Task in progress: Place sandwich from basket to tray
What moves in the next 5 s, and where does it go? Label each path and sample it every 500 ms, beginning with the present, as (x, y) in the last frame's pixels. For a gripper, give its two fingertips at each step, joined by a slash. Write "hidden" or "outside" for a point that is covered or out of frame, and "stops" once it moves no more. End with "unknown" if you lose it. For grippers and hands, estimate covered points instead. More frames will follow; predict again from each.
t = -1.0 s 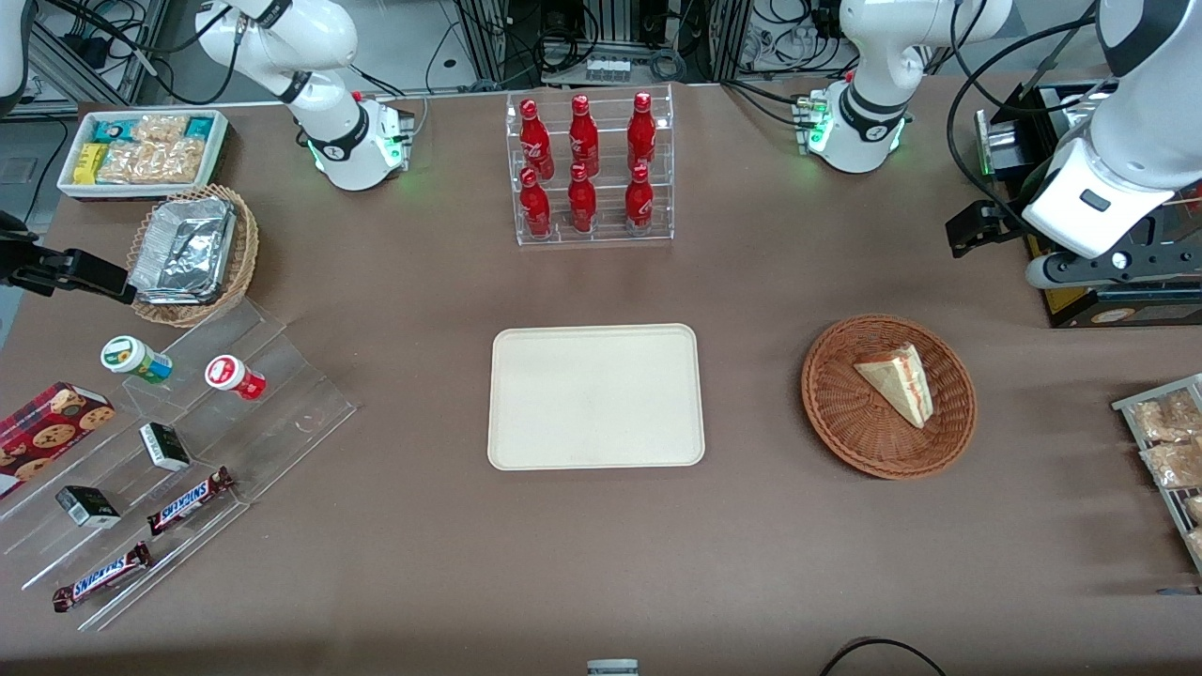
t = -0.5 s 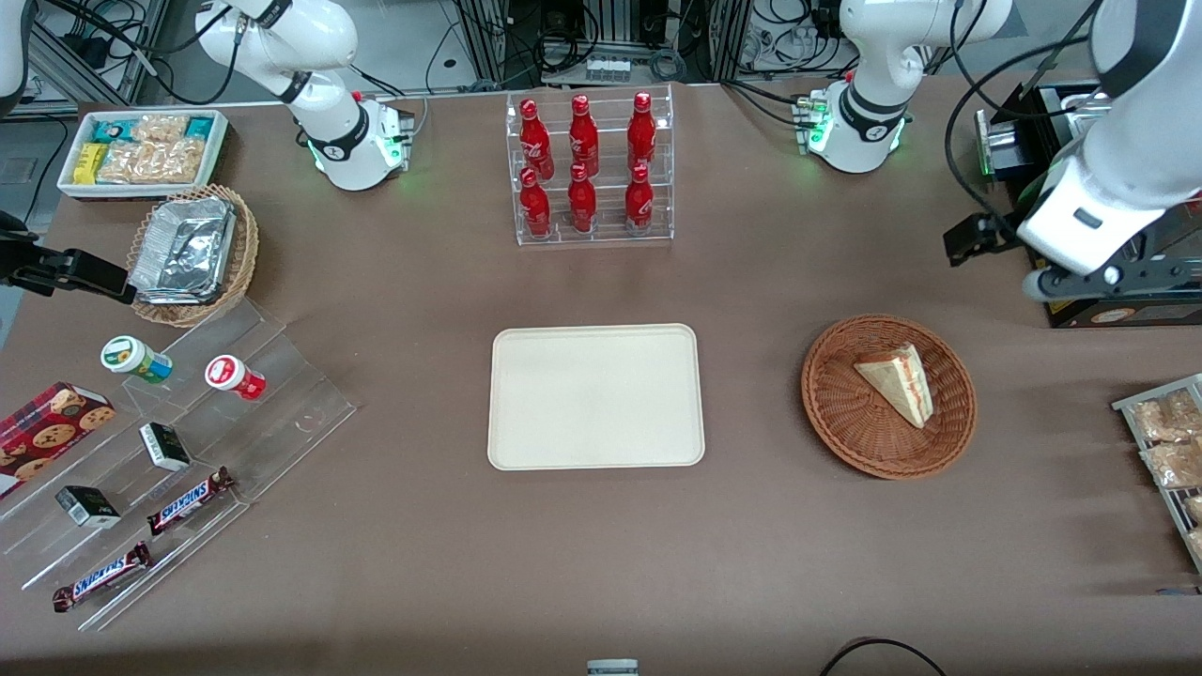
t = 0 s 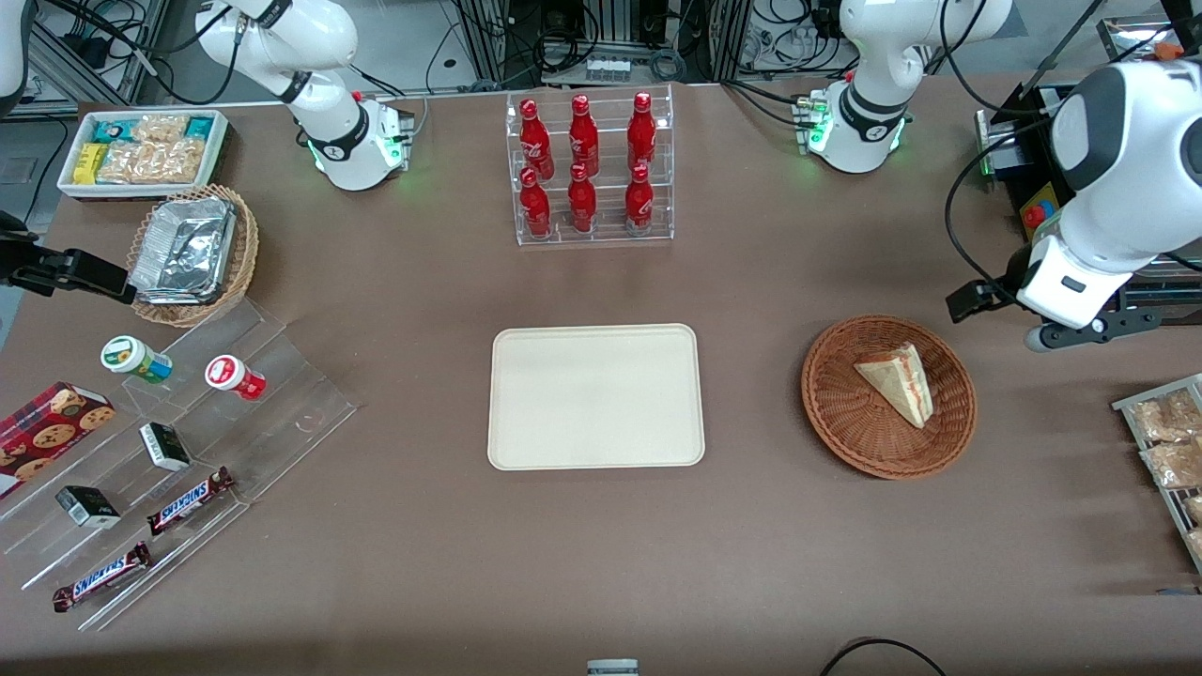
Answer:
triangular sandwich: (898, 383) (898, 383) (898, 383) (897, 383) (895, 385) (862, 387) (812, 390) (716, 389) (658, 394) (649, 397) (645, 397)
gripper: (957, 316)/(1019, 302) (929, 348)/(975, 320) (907, 365)/(949, 336) (889, 371)/(928, 344) (889, 364)/(902, 355) (885, 366)/(892, 361) (815, 356)/(824, 353) (703, 346)/(712, 346) (654, 358)/(662, 359) (645, 369)/(653, 369) (645, 369)/(653, 369)

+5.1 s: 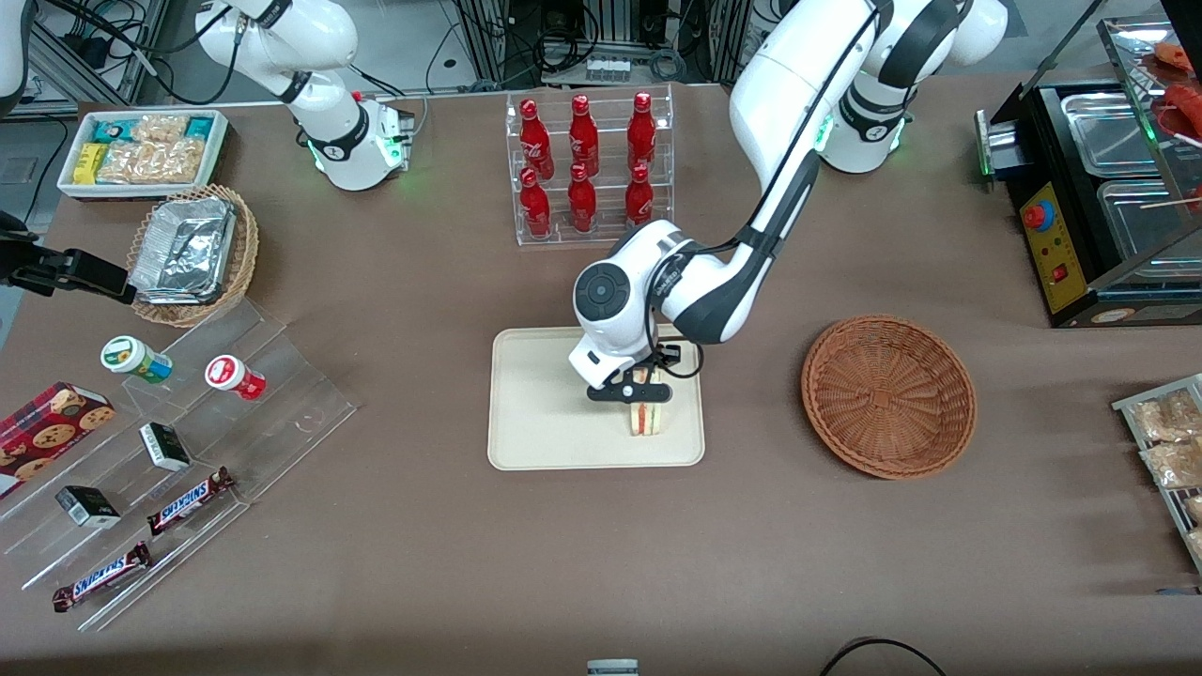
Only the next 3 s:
gripper: (644, 369)/(652, 369) (630, 368)/(661, 368) (616, 375)/(667, 374) (648, 399)/(706, 393) (760, 416)/(826, 409) (885, 370)/(957, 359) (980, 262)/(1057, 247)

